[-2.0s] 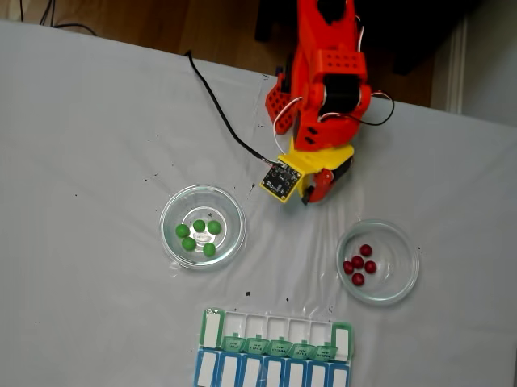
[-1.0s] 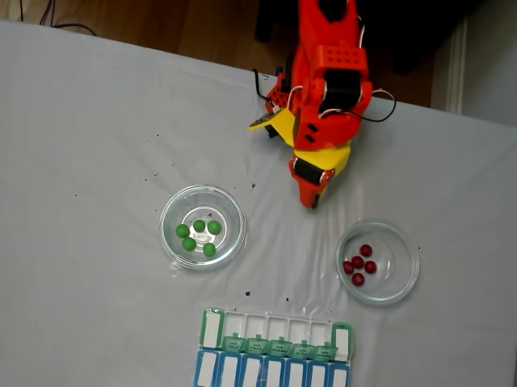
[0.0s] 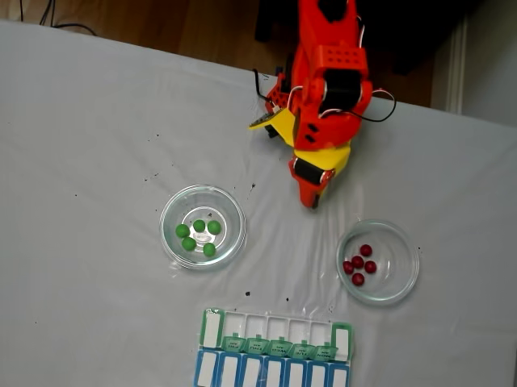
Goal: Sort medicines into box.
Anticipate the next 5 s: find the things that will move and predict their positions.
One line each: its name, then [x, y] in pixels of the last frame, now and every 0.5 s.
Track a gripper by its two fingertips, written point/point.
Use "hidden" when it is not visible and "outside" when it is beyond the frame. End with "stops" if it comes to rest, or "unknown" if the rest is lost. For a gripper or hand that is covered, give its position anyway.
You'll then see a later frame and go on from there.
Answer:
robot gripper: [314, 206]/[309, 207] [323, 209]/[320, 211] [315, 211]/[317, 213] [316, 218]/[322, 220] [335, 226]/[341, 229] [352, 233]/[359, 238] [356, 240]/[365, 248] [359, 244]/[370, 254] [366, 247]/[377, 258] [372, 250]/[384, 263] [372, 250]/[383, 264]

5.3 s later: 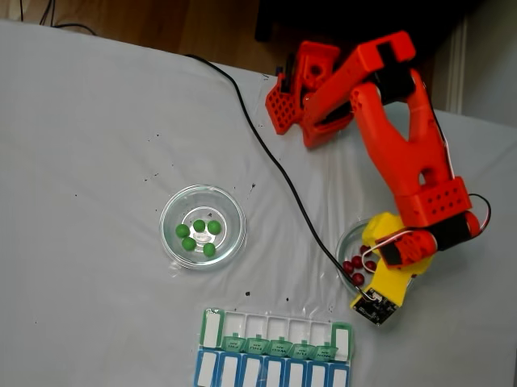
robot gripper: [369, 250]/[380, 264] [366, 248]/[376, 263] [363, 246]/[373, 261] [363, 246]/[372, 261] [363, 247]/[372, 261] [363, 247]/[372, 260] [363, 247]/[371, 258] [363, 247]/[371, 256] [363, 246]/[371, 256] [366, 244]/[374, 253] [363, 253]/[372, 261]

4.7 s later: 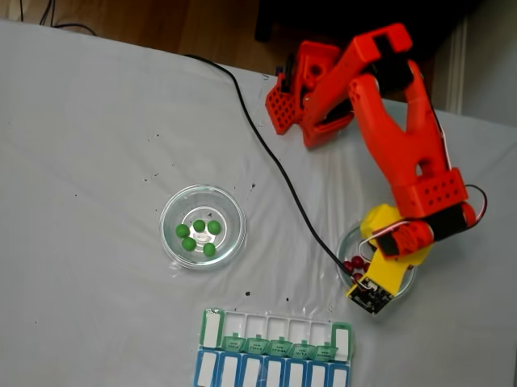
robot gripper: [368, 243]/[376, 252] [359, 262]/[368, 269] [331, 299]/[340, 304] [320, 327]/[330, 332] [319, 338]/[329, 344] [318, 339]/[328, 344] [316, 334]/[328, 347] [320, 322]/[332, 337] [338, 303]/[350, 315] [368, 279]/[380, 291] [377, 266]/[389, 277]

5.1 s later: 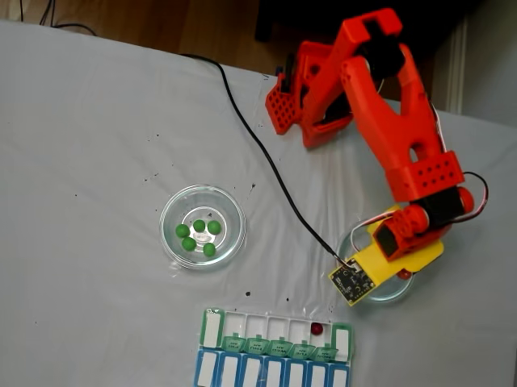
robot gripper: [377, 264]/[389, 275] [375, 269]/[387, 280] [373, 268]/[385, 281] [372, 268]/[382, 282] [371, 267]/[380, 282] [370, 267]/[380, 282] [368, 266]/[377, 281] [364, 263]/[375, 279] [363, 262]/[373, 277] stops

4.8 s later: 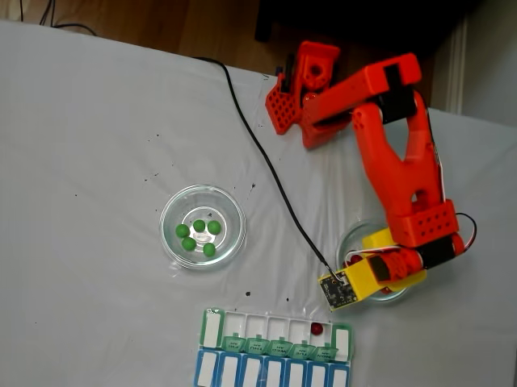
red pill: [355, 260] [354, 260] [354, 260] [353, 258] [354, 249] [353, 246] [352, 246] [353, 245] [353, 244] hidden hidden
robot gripper: [361, 263]/[371, 278] [360, 263]/[370, 278] [360, 263]/[370, 278] [360, 264]/[370, 279] [359, 265]/[368, 278] [359, 265]/[366, 277] [362, 268]/[368, 279] [355, 281]/[361, 292] [339, 296]/[345, 308] [319, 308]/[325, 319] [299, 320]/[305, 331]

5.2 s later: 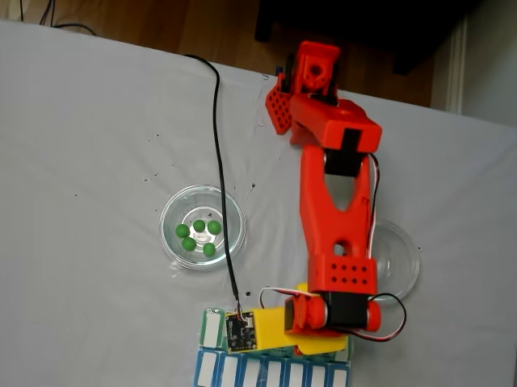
robot gripper: [292, 324]/[296, 335] [294, 326]/[299, 338] [295, 326]/[301, 341] [295, 324]/[302, 342] [298, 321]/[305, 339] [330, 294]/[338, 310] [354, 270]/[362, 284] [354, 259]/[362, 273] [354, 249]/[362, 264] stops

